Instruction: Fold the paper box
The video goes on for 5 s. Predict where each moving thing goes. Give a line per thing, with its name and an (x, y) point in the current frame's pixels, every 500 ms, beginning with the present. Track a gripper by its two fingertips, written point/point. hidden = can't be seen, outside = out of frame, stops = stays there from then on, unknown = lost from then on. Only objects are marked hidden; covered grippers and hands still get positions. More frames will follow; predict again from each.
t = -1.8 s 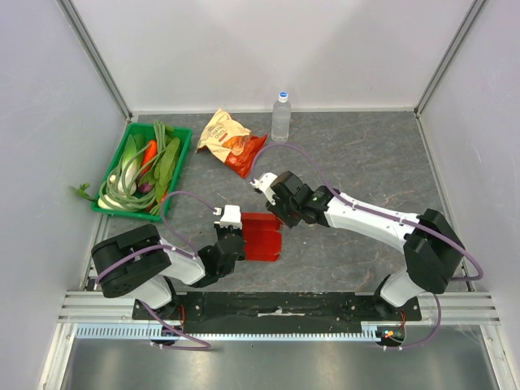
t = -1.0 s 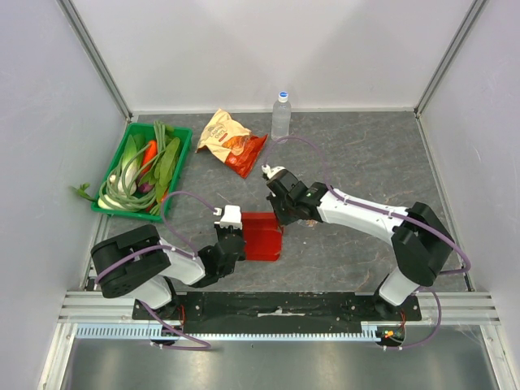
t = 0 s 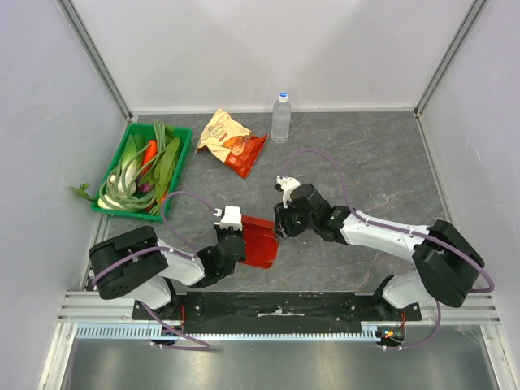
red paper box: (258, 241) (257, 241) (257, 241) (258, 240) (259, 239) (265, 235) (267, 233) (267, 232) (266, 230) (266, 227) (271, 227)
robot's left gripper: (237, 219)/(237, 219) (237, 219)/(237, 219) (237, 219)/(237, 219) (237, 219)/(237, 219) (238, 219)/(238, 219) (243, 218)/(243, 218) (242, 218)/(242, 218) (242, 218)/(242, 218) (243, 217)/(243, 217) (244, 211)/(244, 211) (249, 210)/(249, 210)
robot's right gripper: (274, 230)/(280, 226) (268, 236)/(275, 229) (270, 238)/(276, 228) (271, 244)/(275, 235) (273, 232)/(279, 224) (285, 220)/(286, 219) (277, 219)/(285, 211) (276, 217)/(282, 211) (279, 210)/(279, 210) (282, 212)/(282, 212) (284, 205)/(287, 203)

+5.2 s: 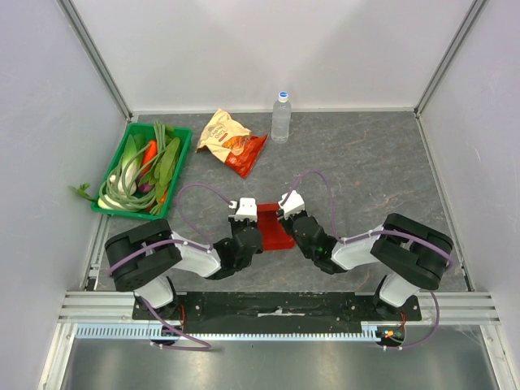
red paper box: (272, 227) (273, 229) (274, 229) (272, 230) (270, 230) (269, 228) (268, 224) (267, 223) (261, 222) (244, 225) (244, 233)
robot's left gripper: (249, 211)/(249, 211) (250, 212)/(250, 212) (250, 212)/(250, 212) (240, 216)/(260, 218) (243, 237)/(256, 243) (254, 244)/(265, 253) (272, 241)/(280, 258) (280, 239)/(284, 248) (278, 233)/(278, 233) (249, 203)/(249, 203) (231, 216)/(231, 216)
robot's right gripper: (280, 210)/(287, 206) (282, 224)/(301, 212) (286, 224)/(298, 217) (284, 229)/(304, 223) (288, 246)/(299, 248) (288, 248)/(288, 248) (294, 235)/(294, 235) (290, 238)/(290, 238) (302, 197)/(319, 206) (308, 210)/(328, 209) (302, 213)/(317, 215)

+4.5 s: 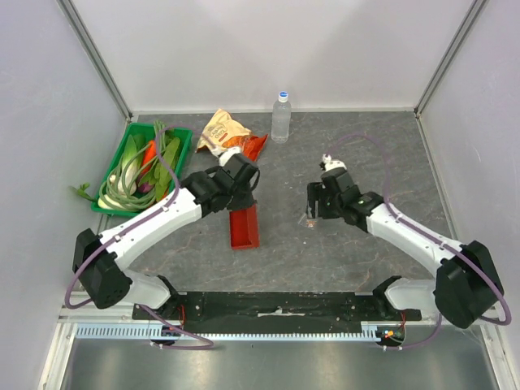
red paper box: (244, 225) (244, 232) (244, 240) (244, 242) (244, 242) (243, 242) (243, 243) (248, 237) (253, 232) (256, 231) (256, 235)
small clear plastic bag: (308, 221) (308, 221) (308, 221) hidden hidden (242, 245) (244, 252) (250, 247) (255, 241) (259, 239) (260, 241)
robot's left gripper: (250, 203)/(250, 203) (231, 216)/(231, 216) (225, 221)/(226, 217) (214, 223)/(221, 203) (191, 215)/(211, 205) (184, 208)/(204, 204) (205, 215)/(226, 215) (222, 233)/(235, 232) (226, 223)/(243, 222) (225, 216)/(243, 220) (231, 213)/(243, 217)
robot's right gripper: (308, 210)/(328, 208) (302, 214)/(317, 215) (296, 212)/(307, 214) (304, 215)/(304, 215) (272, 214)/(272, 214) (235, 245)/(243, 236) (261, 245)/(275, 228) (272, 233)/(274, 231) (287, 211)/(287, 211) (281, 226)/(281, 226) (280, 224)/(285, 217)

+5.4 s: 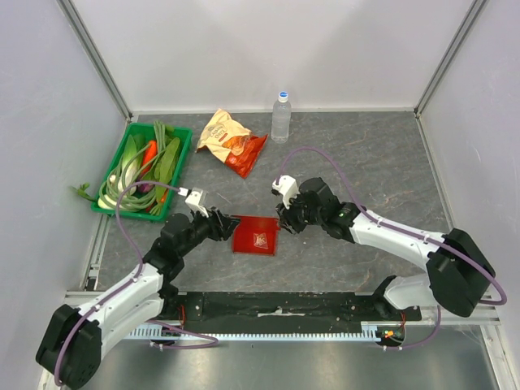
red paper box: (256, 235) (259, 236) (265, 233) (267, 227) (266, 214) (269, 220) (270, 221) (268, 218) (269, 212) (276, 206) (276, 213)
small clear plastic bag: (260, 241) (265, 242) (272, 239) (273, 233) (271, 218) (274, 224) (275, 224) (273, 223) (273, 217) (281, 210) (281, 215)
robot's left gripper: (229, 215)/(239, 219) (233, 223)/(239, 225) (239, 228)/(244, 229) (245, 223)/(245, 223) (243, 216)/(243, 216) (246, 220)/(246, 220) (247, 221)/(247, 221) (246, 216)/(246, 216) (248, 202)/(248, 202) (256, 197)/(256, 197) (257, 202)/(257, 202)
robot's right gripper: (278, 224)/(282, 218) (278, 223)/(279, 221) (283, 217)/(283, 217) (286, 213)/(287, 213) (286, 215)/(293, 208) (289, 201)/(297, 192) (286, 203)/(286, 201) (285, 202)/(285, 202) (288, 200)/(288, 200) (295, 195)/(295, 195) (296, 203)/(296, 203)

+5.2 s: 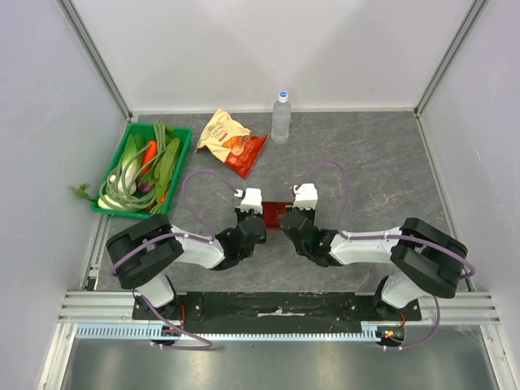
red paper box: (276, 215) (275, 218) (275, 218) (276, 218) (276, 219) (276, 229) (276, 232) (274, 235) stops
small clear plastic bag: (281, 217) (279, 221) (279, 220) hidden hidden (277, 236) (278, 237) hidden hidden hidden hidden
robot's left gripper: (258, 207)/(258, 207) (256, 216)/(256, 216) (255, 217)/(255, 217) (256, 217)/(256, 217) (256, 217)/(256, 217) (244, 228)/(266, 233) (244, 235)/(256, 239) (270, 221)/(273, 221) (266, 236)/(268, 236) (262, 233)/(271, 235) (242, 219)/(257, 219)
robot's right gripper: (295, 207)/(295, 207) (293, 217)/(293, 217) (295, 235)/(311, 232) (291, 199)/(304, 201) (272, 209)/(273, 209) (270, 213)/(271, 214) (270, 213)/(272, 214) (278, 210)/(279, 210) (277, 247)/(279, 248) (285, 237)/(292, 235) (291, 236)/(299, 236)

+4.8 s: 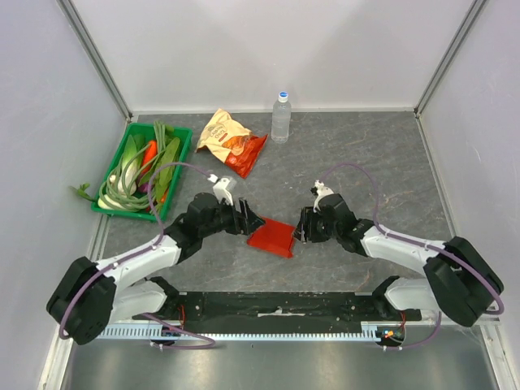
robot's left gripper: (249, 218)/(263, 221) (246, 229)/(260, 228) (255, 233)/(266, 231) (265, 237)/(269, 236) (255, 232)/(258, 228) (252, 241)/(254, 237) (245, 232)/(250, 222) (229, 223)/(236, 222) (250, 220)/(257, 225) (263, 221)/(266, 226) (265, 222)/(266, 223)
robot's right gripper: (292, 235)/(303, 234) (295, 234)/(297, 235) (299, 234)/(299, 234) (298, 234)/(302, 234) (262, 260)/(276, 236) (272, 248)/(280, 230) (275, 249)/(278, 242) (280, 249)/(284, 244) stops

